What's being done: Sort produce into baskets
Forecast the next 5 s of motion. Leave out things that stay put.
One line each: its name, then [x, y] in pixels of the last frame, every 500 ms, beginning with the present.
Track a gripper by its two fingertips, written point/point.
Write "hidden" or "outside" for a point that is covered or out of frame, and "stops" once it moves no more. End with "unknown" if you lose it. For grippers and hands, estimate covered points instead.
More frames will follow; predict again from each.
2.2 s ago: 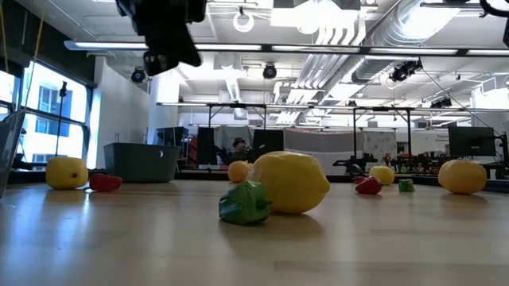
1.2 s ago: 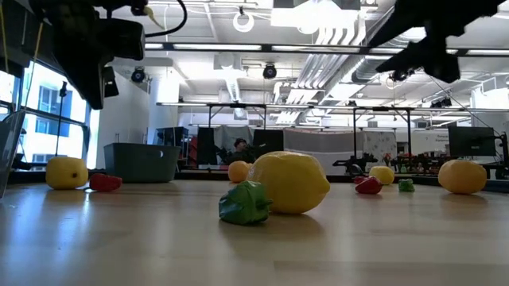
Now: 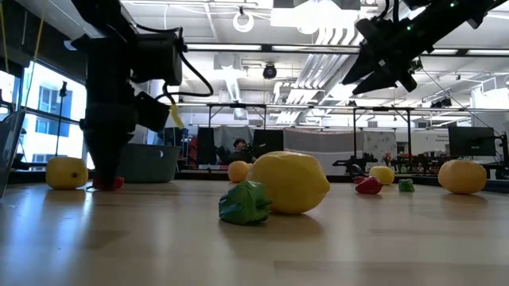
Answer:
red pepper: [107, 183] [136, 138] hidden hidden hidden hidden hidden hidden hidden hidden hidden
green pepper: [406, 185] [406, 185] [406, 185] [406, 185] [406, 185] [406, 185] [406, 185] [398, 185] [398, 185] [385, 176] [293, 68]
robot's left gripper: [109, 185]/[110, 186] [141, 146]/[141, 146] outside outside outside outside outside outside [27, 55]/[30, 28] [64, 57]/[68, 35] outside
robot's right gripper: [343, 86]/[352, 93] [343, 85]/[352, 93] [342, 85]/[350, 93] [337, 98]/[345, 106] [373, 141]/[387, 147] [393, 163]/[419, 166] [391, 186]/[408, 187] [373, 177]/[376, 177] [389, 179]/[399, 179] [384, 186]/[385, 186] [281, 56]/[281, 57]

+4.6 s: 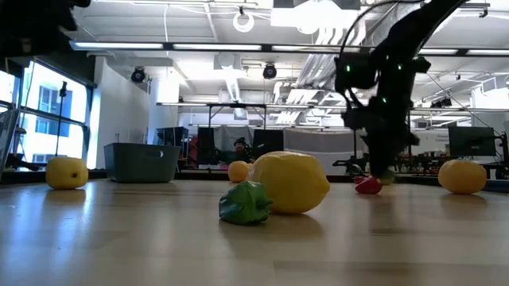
green pepper: [383, 175] [293, 68] hidden hidden hidden hidden hidden hidden hidden hidden hidden
robot's left gripper: [74, 53]/[77, 34] outside outside outside outside outside outside outside outside outside outside
robot's right gripper: [375, 178]/[376, 179] [276, 36]/[276, 37] outside outside outside outside outside outside [246, 6]/[253, 26] [256, 33]/[265, 50] [302, 115]/[306, 121]

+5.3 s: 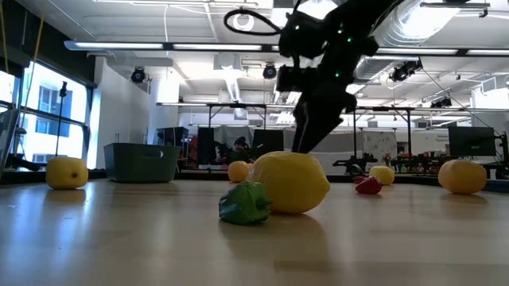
red pepper: hidden hidden [266, 144] [179, 48] hidden hidden hidden hidden hidden hidden hidden
robot's left gripper: outside outside outside [1, 12]/[1, 12] [40, 45]/[40, 45] [47, 45]/[47, 45] [46, 45]/[46, 45] [48, 44]/[48, 44] [48, 44]/[48, 44] [61, 44]/[61, 44] [88, 53]/[88, 53]
robot's right gripper: [301, 157]/[294, 156] [284, 191]/[279, 189] [266, 156]/[266, 156] [179, 52]/[181, 54] outside outside outside outside [176, 80]/[177, 80] [199, 150]/[199, 150] [252, 146]/[257, 147]

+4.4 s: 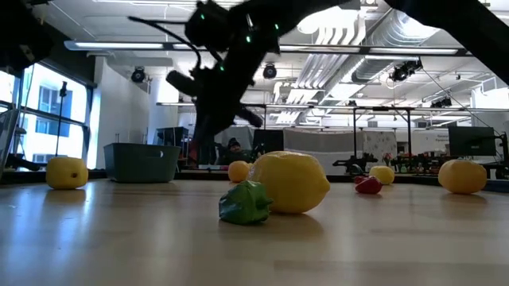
robot's left gripper: [54, 44]/[54, 44] [84, 51]/[84, 51] [92, 59]/[92, 59] [92, 61]/[92, 61] [84, 63]/[84, 63] [75, 65]/[75, 65] stops
robot's right gripper: [195, 145]/[195, 145] [247, 145]/[249, 146] [253, 163]/[268, 165] [256, 182]/[269, 182] [256, 166]/[257, 166] [262, 166]/[267, 165] [266, 171]/[266, 171] [264, 177]/[264, 176] [263, 176]/[263, 176] [268, 165]/[268, 165] [227, 125]/[227, 125]

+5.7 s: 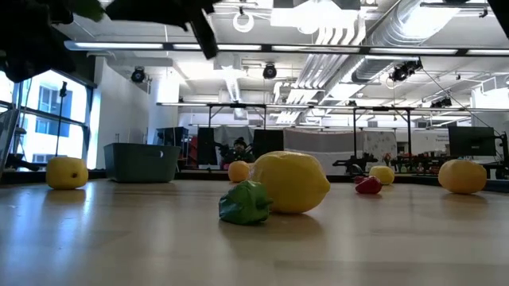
red pepper: [369, 186] [369, 186] [369, 186] [369, 186] [369, 186] [369, 186] [341, 165] [281, 119] [222, 73] [164, 24] hidden
robot's right gripper: [108, 13]/[108, 13] outside outside outside [184, 53]/[195, 69] [322, 122]/[325, 125] [372, 181]/[374, 177] [371, 192]/[372, 191] [268, 123]/[268, 124] outside outside

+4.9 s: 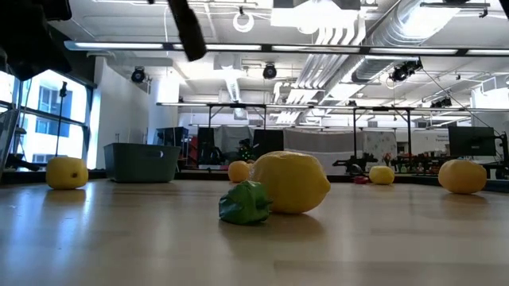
robot's left gripper: [71, 70]/[71, 70] [74, 69]/[74, 69] [74, 69]/[74, 69] [76, 65]/[76, 65] [99, 68]/[99, 68] [135, 74]/[135, 74] [191, 102]/[191, 102] [243, 126]/[244, 122] [259, 163]/[261, 160] [260, 169]/[262, 167] [259, 180]/[261, 179]
robot's right gripper: outside outside outside outside [101, 110]/[101, 110] [166, 125]/[166, 125] [296, 118]/[296, 118] [333, 128]/[333, 128] [346, 138]/[346, 138] stops

